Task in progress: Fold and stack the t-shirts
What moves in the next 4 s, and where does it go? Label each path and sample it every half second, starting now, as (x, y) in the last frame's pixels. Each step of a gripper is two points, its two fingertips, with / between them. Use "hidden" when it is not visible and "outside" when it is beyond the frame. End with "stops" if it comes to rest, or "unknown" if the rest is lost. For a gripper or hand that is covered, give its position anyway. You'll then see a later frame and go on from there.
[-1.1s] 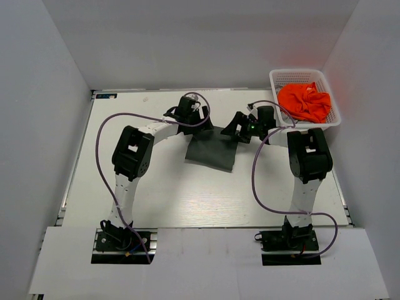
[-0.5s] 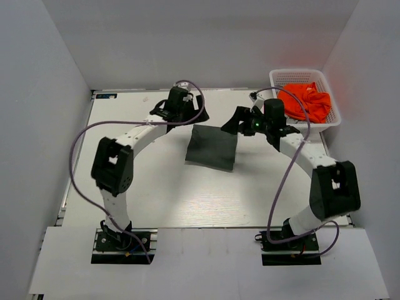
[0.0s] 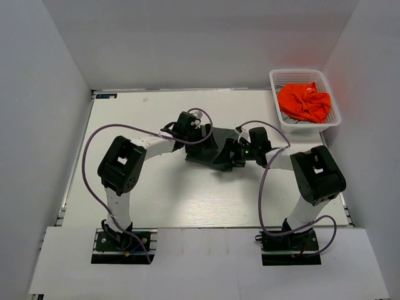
dark gray folded t-shirt: (212, 149) (206, 149) (205, 148) (199, 146) (169, 134) (136, 120) (117, 113) stops
robot's left gripper: (202, 151)/(217, 149) (191, 152)/(208, 150) (176, 142)/(195, 140) (183, 142)/(184, 142) (150, 133)/(150, 133) (118, 116)/(118, 116) (101, 110)/(101, 110) (88, 108)/(103, 109) (98, 86)/(118, 78)
robot's right gripper: (214, 162)/(224, 165) (217, 160)/(229, 161) (226, 157)/(240, 155) (230, 159)/(245, 158) (232, 157)/(248, 156) (229, 152)/(245, 151) (224, 149)/(240, 149) (222, 147)/(237, 147) (227, 154)/(241, 153)

